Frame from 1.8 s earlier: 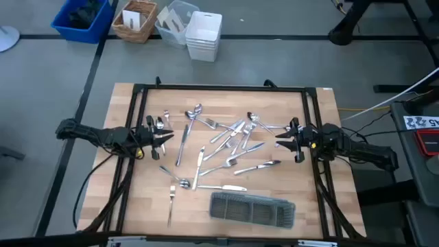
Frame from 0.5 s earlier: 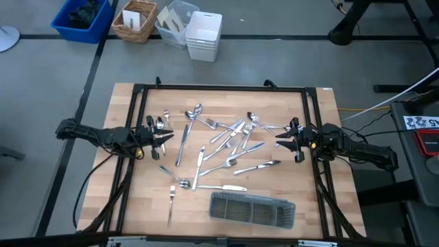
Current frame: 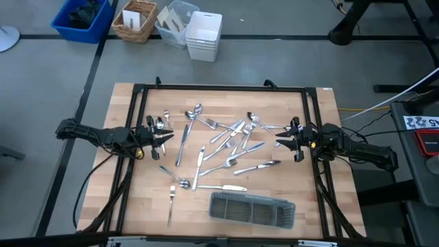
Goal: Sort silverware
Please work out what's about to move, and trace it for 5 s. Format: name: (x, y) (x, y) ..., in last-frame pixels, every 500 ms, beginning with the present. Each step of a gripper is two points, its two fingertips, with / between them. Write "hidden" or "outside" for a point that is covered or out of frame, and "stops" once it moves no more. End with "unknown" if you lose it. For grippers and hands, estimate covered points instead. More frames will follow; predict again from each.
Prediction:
large metal spoon: (281, 128) (281, 128) (281, 128) (281, 128) (281, 128) (281, 128) (281, 127) (282, 125) (283, 119) (285, 114) (275, 126)
robot's left gripper: (174, 132)/(174, 135) (174, 132)/(174, 135) (172, 127)/(173, 129) (170, 122)/(171, 125) stops
robot's right gripper: (276, 141)/(275, 136) (278, 133)/(278, 128) (281, 120)/(283, 116) (281, 119)/(283, 115) (284, 121)/(286, 117) (280, 126)/(282, 123) (281, 129)/(282, 126) (282, 128)/(282, 127) (286, 119)/(286, 119) (287, 114)/(287, 113) (271, 131)/(271, 131)

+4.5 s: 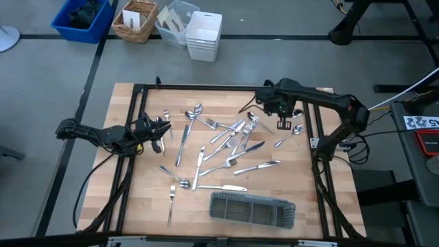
large metal spoon: (285, 114) (275, 126) (266, 139) (257, 149) (250, 150) (244, 151) (238, 152) (237, 154) (234, 157) (232, 156) (230, 155)
robot's left gripper: (170, 123)/(171, 125) (170, 123)/(171, 125) (170, 123)/(171, 125) (174, 123)/(174, 125) (200, 113)/(201, 114) (228, 120)/(228, 123) (235, 125)/(236, 131) (236, 132)/(237, 138) (238, 137)/(239, 142) (237, 140)/(238, 143) (238, 141)/(238, 141)
robot's right gripper: (287, 114)/(287, 113) (271, 131)/(271, 131) (268, 144)/(268, 144) (257, 141)/(257, 141) (242, 137)/(242, 136) (239, 143)/(238, 143) (238, 146)/(238, 146) (236, 149)/(236, 149) (235, 151)/(235, 150) (232, 150)/(231, 150) (231, 150)/(230, 150)

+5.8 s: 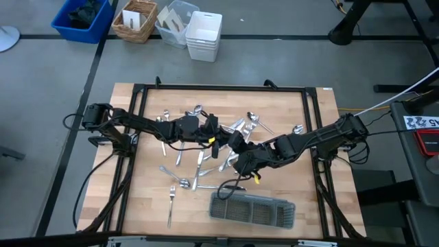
large metal spoon: (230, 151) (229, 142) (227, 160) (224, 185) (223, 202) (225, 207) (223, 211) (221, 213) stops
robot's left gripper: (238, 137)/(238, 137) (236, 127)/(236, 127) (228, 123)/(228, 123) (220, 165)/(220, 165) (228, 196)/(228, 196) (230, 203)/(230, 204) (227, 207)/(227, 208) (227, 207)/(224, 212) (220, 198)/(217, 203) (218, 162)/(217, 167) (218, 130)/(218, 133)
robot's right gripper: (233, 149)/(229, 145) (238, 145)/(235, 140) (259, 136)/(258, 128) (272, 118)/(274, 110) (273, 107)/(276, 100) (272, 111)/(275, 103) (272, 112)/(274, 104) (273, 123)/(274, 115) (277, 123)/(278, 115) (281, 129)/(281, 123) (286, 132)/(286, 126)

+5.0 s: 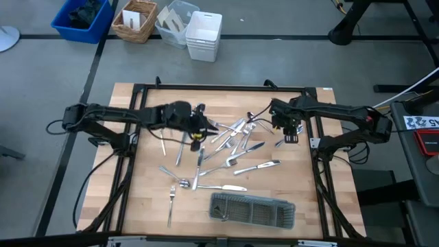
small metal spoon: (289, 136) (289, 136) (289, 136) (288, 133) (284, 126) (276, 113) (256, 106) (244, 108) (237, 112) (233, 116) (232, 118)
robot's left gripper: (218, 130)/(218, 133) (216, 119)/(216, 121) (216, 119)/(216, 121) (216, 116)/(216, 119) (212, 102)/(212, 104) (205, 90)/(206, 91) (212, 86)/(213, 87) (222, 94)/(223, 96) (225, 99)/(225, 101) (227, 102)/(228, 106) (228, 103)/(230, 110)
robot's right gripper: (286, 132)/(286, 126) (289, 137)/(289, 131) (288, 138)/(287, 132) (287, 136)/(287, 136) (284, 127)/(284, 126) (276, 108)/(276, 107) (253, 104)/(252, 104) (239, 111)/(239, 111) (233, 117)/(232, 117) (232, 119)/(231, 119) (230, 122)/(230, 122)

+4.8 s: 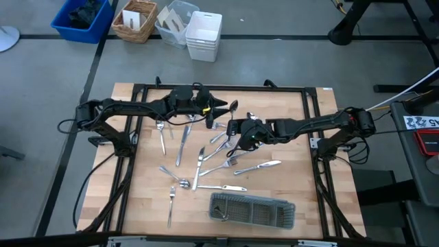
small metal spoon: (232, 117) (231, 119) (231, 120) (230, 120) (227, 113) (215, 126) (204, 163) (219, 196) (226, 205) stops
robot's left gripper: (227, 103)/(229, 109) (231, 105)/(233, 111) (234, 107)/(234, 108) (234, 108)/(234, 108) (231, 101)/(231, 101) (217, 100)/(217, 100) (211, 155)/(211, 155) (223, 188)/(223, 188) (229, 197)/(229, 198) stops
robot's right gripper: (231, 121)/(230, 121) (230, 122)/(230, 122) (230, 123)/(230, 123) (230, 124)/(229, 124) (236, 116)/(233, 112) (262, 100)/(262, 95) (267, 94)/(269, 89) (265, 97)/(266, 91) stops

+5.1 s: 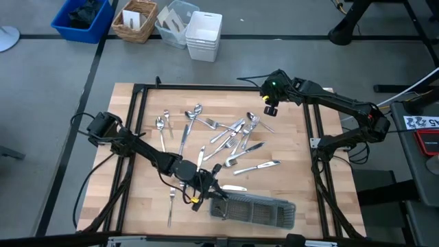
robot's left gripper: (228, 198)/(227, 200) (227, 198)/(227, 199) (228, 195)/(225, 201) (219, 191)/(215, 198) (211, 148)/(209, 155) (210, 128)/(208, 134) stops
robot's right gripper: (265, 97)/(266, 92) (265, 97)/(266, 92) (265, 97)/(267, 92) (262, 104)/(264, 99) (262, 107)/(263, 103) (259, 109)/(262, 105) (263, 115)/(265, 111) (273, 122)/(276, 118) (274, 125)/(275, 121) (264, 119)/(265, 114) (259, 117)/(261, 113)

